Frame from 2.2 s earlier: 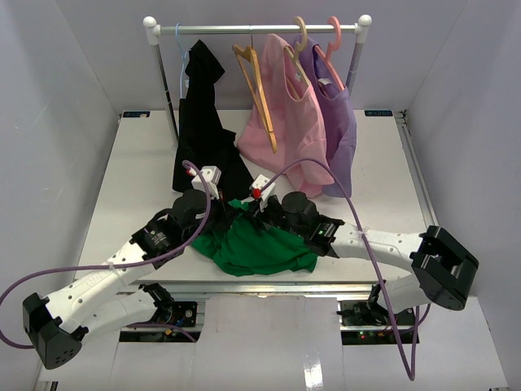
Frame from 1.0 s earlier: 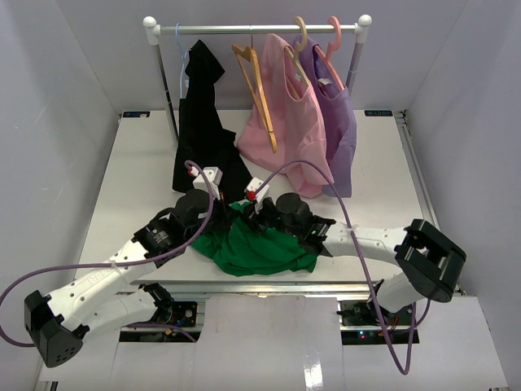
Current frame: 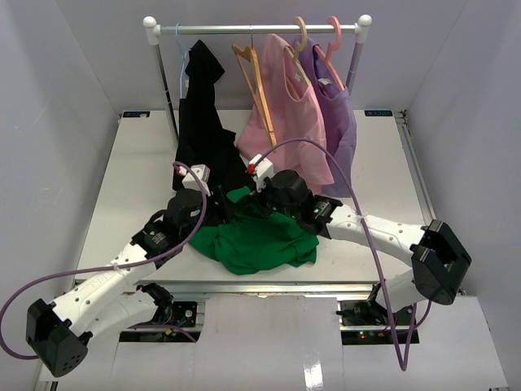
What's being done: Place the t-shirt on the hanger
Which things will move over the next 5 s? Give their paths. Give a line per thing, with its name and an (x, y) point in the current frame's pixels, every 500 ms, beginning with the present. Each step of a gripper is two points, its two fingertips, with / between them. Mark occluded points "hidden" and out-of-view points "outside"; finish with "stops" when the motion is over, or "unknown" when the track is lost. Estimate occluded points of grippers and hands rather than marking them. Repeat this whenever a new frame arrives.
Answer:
robot's left gripper: (218, 205)/(236, 205) (221, 205)/(237, 204) (230, 201)/(230, 201) (228, 209)/(228, 209) (226, 213)/(226, 213) (229, 214)/(229, 214) stops
robot's right gripper: (249, 197)/(249, 197) (241, 195)/(241, 195) (240, 197)/(240, 197) (241, 200)/(250, 191) (253, 178)/(266, 168) (248, 97)/(270, 87) (249, 91)/(268, 82) (251, 93)/(262, 88) (257, 87)/(260, 86) (258, 82)/(261, 81) (264, 80)/(267, 78)

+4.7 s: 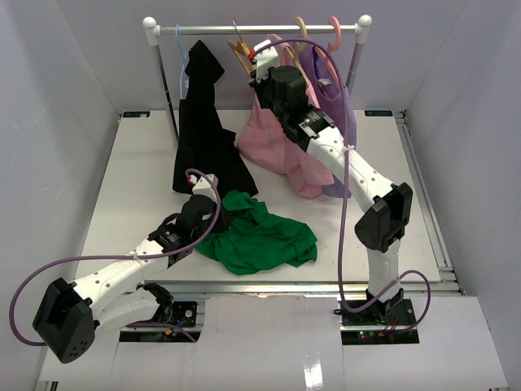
wooden hanger with metal hook: (256, 81) (265, 93) (287, 132) (320, 196) (324, 218) (324, 229) (325, 230) (321, 229) (313, 227) (313, 224) (315, 222)
robot's left gripper: (231, 215)/(231, 215) (231, 215)/(231, 215) (235, 211)/(235, 211) (240, 189)/(240, 189) (240, 188)/(240, 188) (237, 189)/(237, 189) (234, 190)/(234, 190) (233, 190)/(233, 190) (240, 189)/(240, 189) (235, 188)/(235, 188) (234, 189)/(234, 189)
robot's right gripper: (259, 83)/(262, 81) (266, 82)/(269, 81) (277, 132)/(280, 130) (326, 192)/(329, 190) (330, 225)/(332, 223) (331, 231)/(333, 229) (332, 232)/(334, 230) (333, 230)/(335, 227) (316, 230)/(318, 228) (322, 228)/(324, 226) (324, 225)/(326, 223)

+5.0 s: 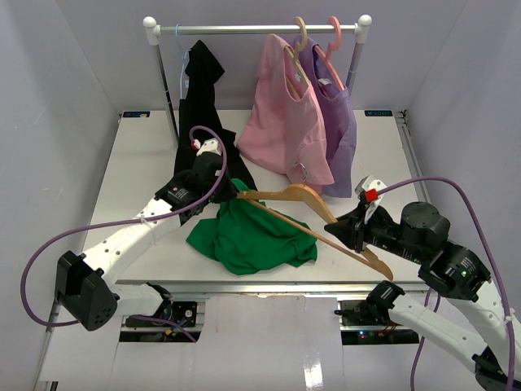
green t-shirt: (252, 234) (252, 234) (252, 233) (252, 231) (251, 221) (250, 212) (263, 206) (255, 229) (251, 236) (249, 239) (247, 239)
wooden hanger with metal hook: (315, 222) (317, 220) (308, 219) (296, 209) (283, 196) (280, 193) (292, 194) (285, 227) (277, 238) (271, 242) (265, 242)
robot's left gripper: (234, 189)/(234, 189) (233, 190)/(233, 190) (234, 191)/(234, 191) (247, 188)/(247, 188) (277, 187)/(277, 187) (284, 209)/(289, 213) (237, 202)/(244, 218) (254, 186)/(259, 207) (261, 223)/(261, 229) (267, 229)/(266, 239) (264, 233)/(263, 237)
robot's right gripper: (324, 225)/(326, 222) (326, 224)/(328, 221) (321, 223)/(322, 220) (306, 219)/(308, 217) (292, 196)/(294, 194) (295, 204)/(297, 202) (324, 218)/(325, 215) (314, 238)/(315, 235) (309, 247)/(310, 243) (298, 246)/(298, 243) (295, 246)/(295, 242)

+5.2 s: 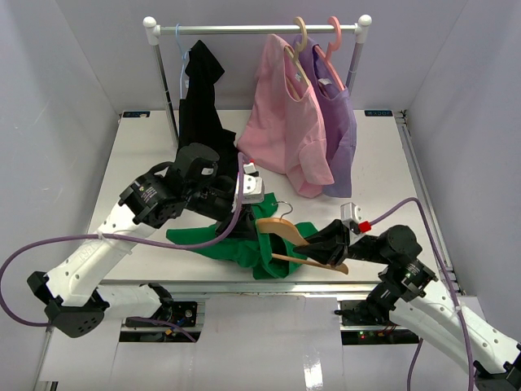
green t-shirt: (246, 239) (244, 246) (242, 243) (242, 242) (242, 242) (241, 243) (242, 245) (242, 244) (248, 238) (253, 235) (262, 231)
wooden hanger with metal hook: (262, 242) (253, 236) (238, 223) (236, 216) (235, 215) (234, 220) (237, 229) (237, 228) (240, 223) (243, 219) (250, 213)
robot's left gripper: (262, 234)/(261, 238) (253, 228)/(255, 232) (231, 214)/(234, 217) (229, 212)/(233, 215) (228, 212)/(232, 214) (224, 223)/(226, 226) (226, 233)/(228, 237) (224, 232)/(226, 236) (224, 228)/(226, 233) (224, 225)/(226, 229) (234, 215)/(236, 219)
robot's right gripper: (292, 247)/(292, 243) (295, 218)/(304, 203) (295, 201)/(304, 193) (262, 230)/(271, 222) (253, 244)/(263, 238) (295, 216)/(295, 216) (316, 203)/(316, 203) (319, 200)/(319, 200) (324, 190)/(324, 190) (329, 184)/(329, 184) (338, 181)/(339, 181)

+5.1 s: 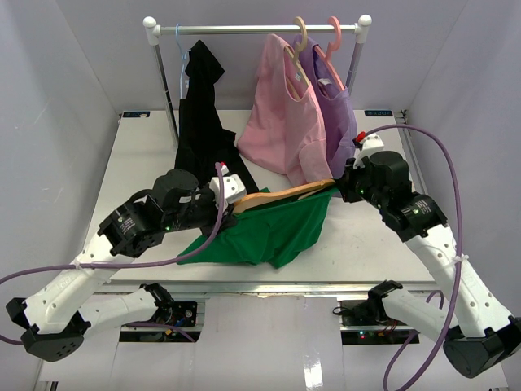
green t-shirt: (263, 231) (262, 229) (257, 238) (258, 247) (261, 251) (262, 251) (271, 252) (281, 253) (282, 247) (286, 249) (290, 254)
wooden hanger with metal hook: (251, 212) (250, 210) (250, 222) (255, 240) (260, 245) (259, 245) (268, 242) (281, 236) (285, 226) (292, 226) (299, 233)
robot's left gripper: (233, 216)/(236, 220) (233, 213)/(236, 217) (237, 219)/(239, 222) (244, 246)/(245, 250) (247, 246)/(248, 250) (247, 245)/(248, 249) (232, 224)/(236, 231) (214, 218)/(223, 227) (194, 213)/(203, 221) (171, 206)/(185, 215) (180, 215)/(185, 220)
robot's right gripper: (338, 182)/(338, 182) (333, 179)/(333, 179) (305, 190)/(305, 190) (278, 212)/(283, 203) (257, 238)/(260, 222) (255, 245)/(256, 241) (259, 233)/(259, 229) (272, 231)/(272, 228) (277, 211)/(279, 208) (291, 217)/(292, 213) (296, 223)/(297, 219)

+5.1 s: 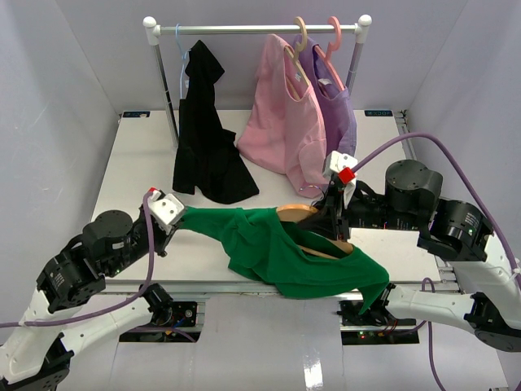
green t-shirt: (291, 255) (286, 253) (281, 252) (282, 255) (283, 247) (282, 246) (274, 252) (268, 257) (262, 259) (256, 260) (266, 257)
wooden hanger with metal hook: (300, 234) (298, 231) (296, 229) (298, 239) (283, 216) (273, 209) (264, 218) (262, 226) (260, 230) (255, 232) (260, 220)
robot's left gripper: (183, 219)/(183, 219) (170, 207)/(170, 207) (158, 200)/(158, 200) (160, 196)/(160, 196) (168, 187)/(191, 198) (206, 192)/(220, 217) (240, 191)/(248, 218) (255, 227)/(255, 230) (247, 231)/(247, 234) (243, 233)/(243, 236) (213, 173)/(235, 200)
robot's right gripper: (296, 224)/(297, 220) (297, 218)/(298, 214) (297, 225)/(298, 221) (301, 238)/(301, 234) (283, 214)/(284, 211) (266, 203)/(267, 200) (259, 218)/(260, 214) (261, 228)/(261, 223) (274, 238)/(275, 215) (275, 237)/(275, 234) (287, 225)/(289, 222)

